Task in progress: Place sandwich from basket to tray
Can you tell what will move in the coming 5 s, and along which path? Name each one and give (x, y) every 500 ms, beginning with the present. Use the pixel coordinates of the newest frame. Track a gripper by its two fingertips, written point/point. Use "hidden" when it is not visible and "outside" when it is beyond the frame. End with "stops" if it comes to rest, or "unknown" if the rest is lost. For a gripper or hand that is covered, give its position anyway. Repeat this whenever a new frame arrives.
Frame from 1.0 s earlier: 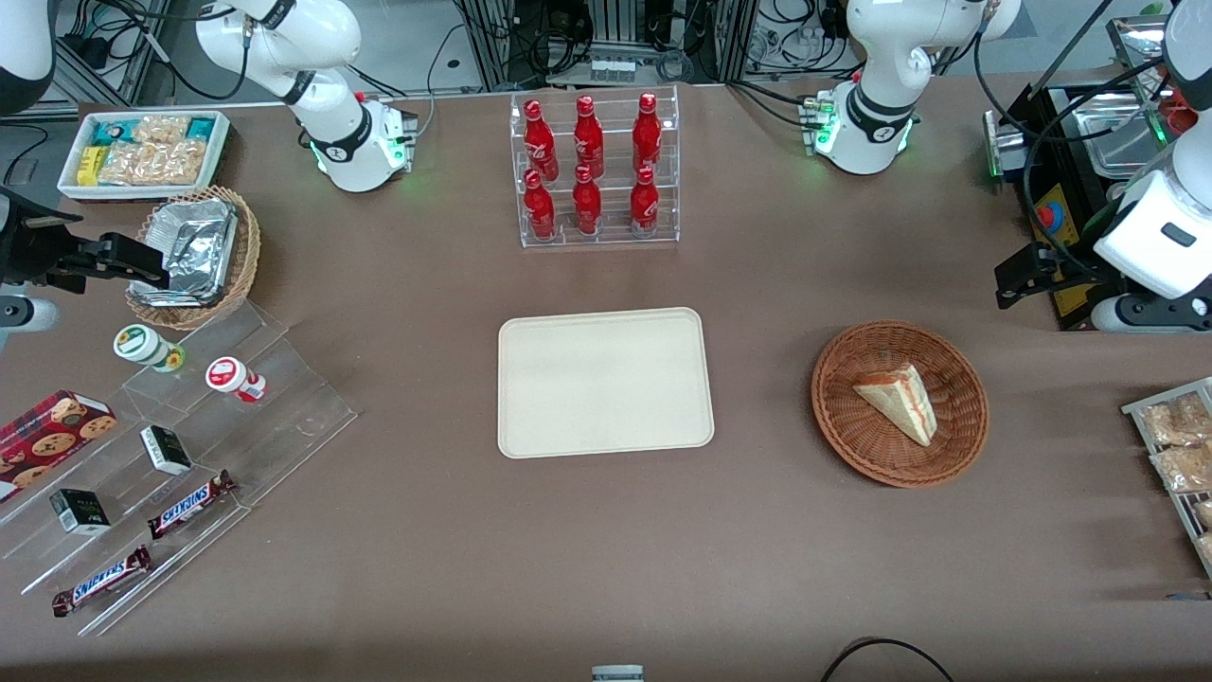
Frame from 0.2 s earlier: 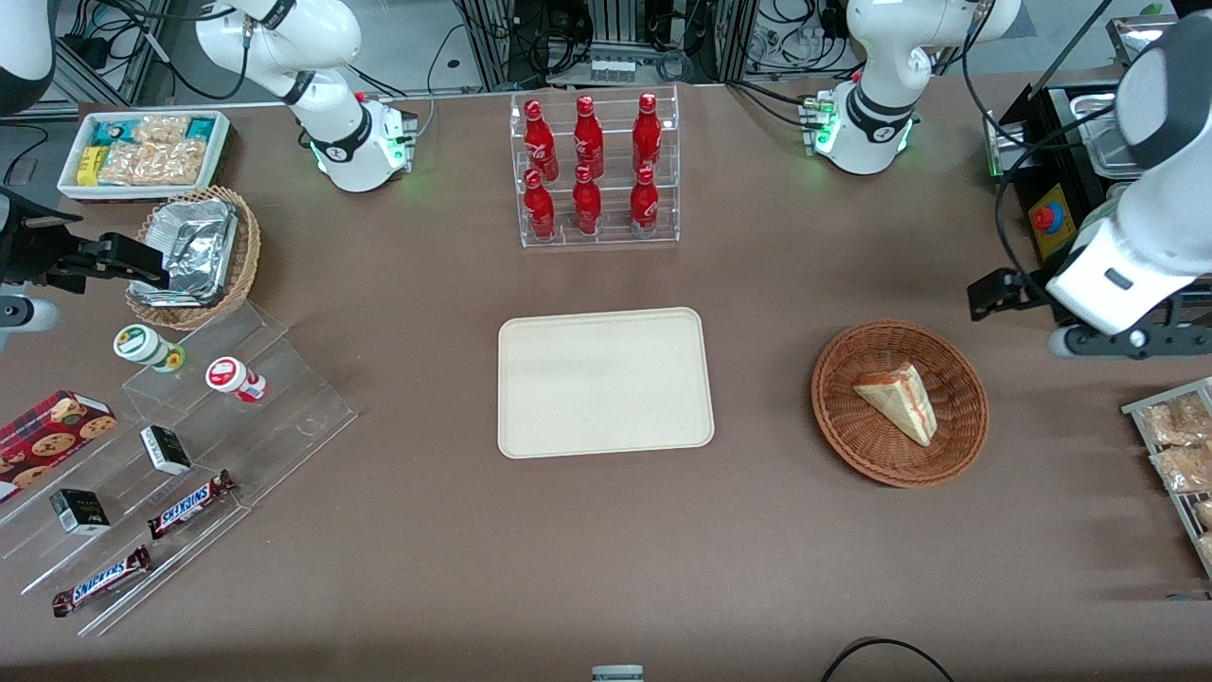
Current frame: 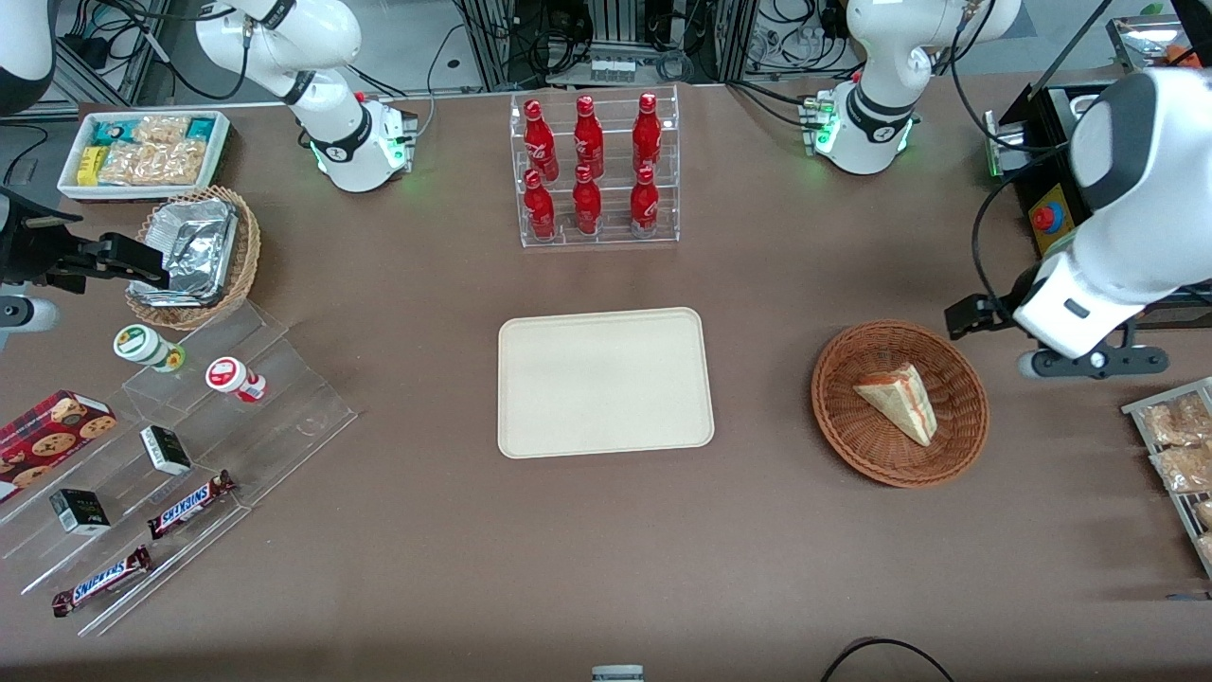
triangular sandwich: (900, 402) (900, 402) (900, 402) (900, 402) (900, 402) (900, 402) (900, 402) (900, 402) (901, 403) (900, 388) (821, 371)
gripper: (955, 333)/(1025, 330) (928, 360)/(988, 346) (918, 370)/(970, 347) (910, 376)/(955, 348) (898, 383)/(937, 351) (888, 394)/(925, 364) (884, 395)/(919, 366) (892, 389)/(904, 379) (898, 388)/(904, 384) (925, 365)/(932, 361) (817, 339)/(827, 337)

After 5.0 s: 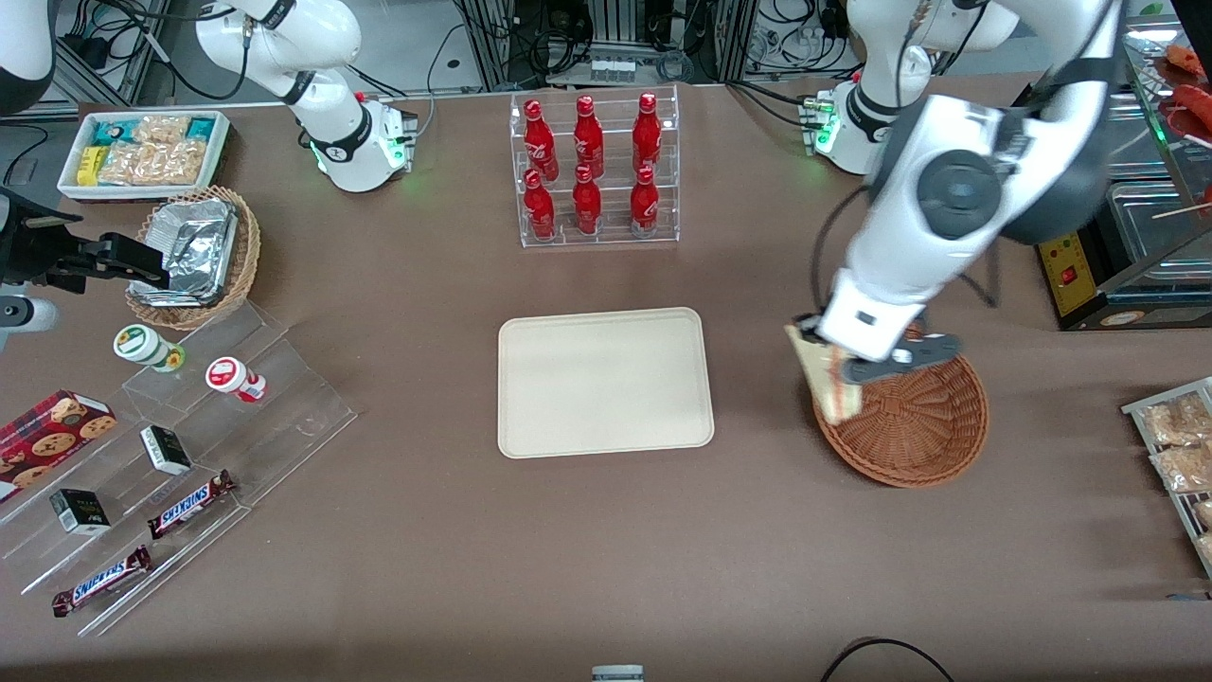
triangular sandwich: (826, 371) (728, 375) (644, 368) (609, 381) (599, 389) stops
gripper: (825, 341)/(835, 338) (722, 336)/(732, 336) (643, 327)/(652, 328) (603, 353)/(612, 353) (599, 364)/(606, 365) (599, 365)/(609, 365) (577, 362)/(622, 362) (599, 363)/(656, 353) (670, 365)/(730, 346) (800, 344)/(865, 325) (907, 335)/(977, 321)

